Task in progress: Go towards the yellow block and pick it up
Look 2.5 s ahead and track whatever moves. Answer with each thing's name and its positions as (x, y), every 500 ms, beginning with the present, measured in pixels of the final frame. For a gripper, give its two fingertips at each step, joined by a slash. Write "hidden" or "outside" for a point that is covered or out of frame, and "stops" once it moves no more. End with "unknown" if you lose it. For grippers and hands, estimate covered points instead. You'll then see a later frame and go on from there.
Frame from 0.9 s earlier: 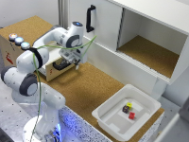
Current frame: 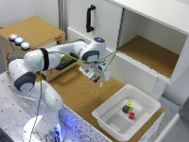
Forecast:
gripper: (102, 81)/(94, 75) (115, 89)/(106, 83) (129, 98)/(118, 93) (135, 101)/(124, 96) (136, 103)/(125, 99) (137, 105)/(126, 101)

